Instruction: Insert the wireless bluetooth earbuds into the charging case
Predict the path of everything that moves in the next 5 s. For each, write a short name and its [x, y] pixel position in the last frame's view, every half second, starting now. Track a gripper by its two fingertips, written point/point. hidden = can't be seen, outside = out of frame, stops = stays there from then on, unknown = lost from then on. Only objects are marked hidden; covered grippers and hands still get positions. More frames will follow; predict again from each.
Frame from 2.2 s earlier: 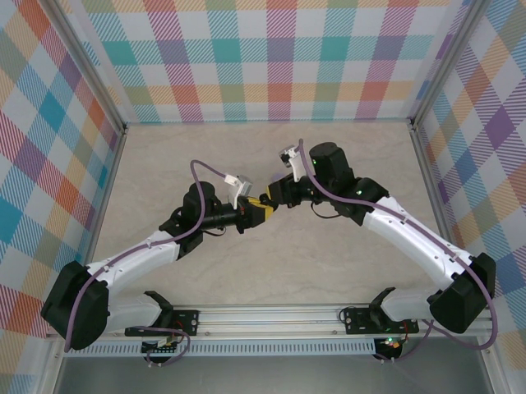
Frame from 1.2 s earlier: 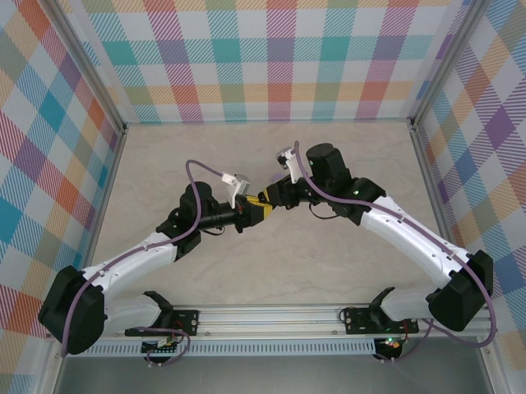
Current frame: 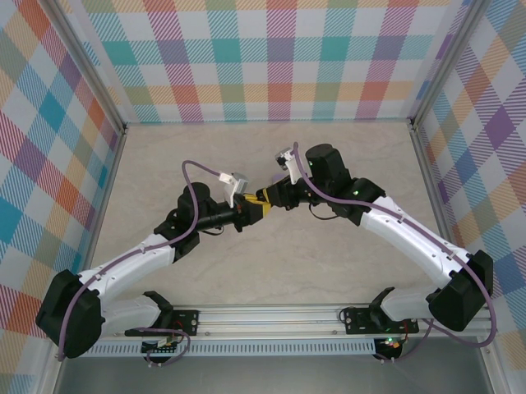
robot's right gripper: [264, 193]/[268, 190] [263, 197]/[268, 193] [262, 198]/[270, 193] [262, 199]/[273, 191] [265, 200]/[276, 192] [268, 198]/[280, 191] [269, 198]/[281, 191] [265, 202]/[277, 194] [268, 197]/[281, 190] [271, 195]/[285, 188] [283, 188]/[293, 185]

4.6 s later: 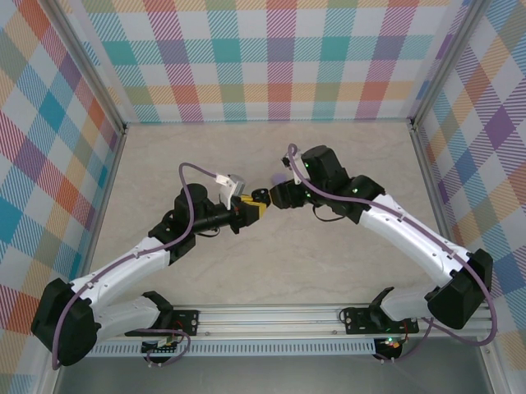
black charging case: [261, 198] [265, 201] [270, 206] [273, 210] [274, 210] [274, 203] [273, 196] [277, 198] stops
robot's left gripper: [262, 203]/[265, 206] [265, 207]/[267, 210] [271, 213]/[273, 217] [273, 215]/[274, 219] [274, 214]/[275, 218] [274, 208]/[277, 210] [271, 198]/[275, 198] [275, 202]/[278, 201] [277, 200]/[281, 200] [275, 204]/[282, 203] [263, 199]/[278, 199]
robot's right gripper: [273, 193]/[288, 187] [285, 190]/[291, 188] [279, 193]/[281, 192] [276, 196]/[277, 195] [277, 196]/[278, 195] [292, 191]/[296, 189] [303, 191]/[308, 190] [306, 194]/[311, 193] [306, 194]/[311, 193] [306, 195]/[312, 194] [312, 196]/[320, 195]

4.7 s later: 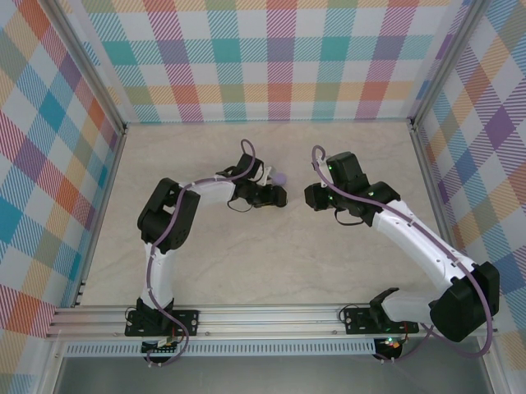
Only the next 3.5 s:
robot's left gripper: [273, 202]/[284, 201] [253, 194]/[270, 195] [218, 189]/[240, 192] [178, 191]/[206, 192] [158, 195]/[188, 193] [160, 196]/[189, 194] [169, 195]/[196, 194] [170, 194]/[197, 193]
robot's right gripper: [307, 194]/[312, 193] [318, 194]/[330, 193] [337, 192]/[352, 192] [358, 189]/[376, 192] [365, 192]/[383, 196] [359, 187]/[378, 190] [353, 188]/[373, 189] [348, 188]/[375, 188]

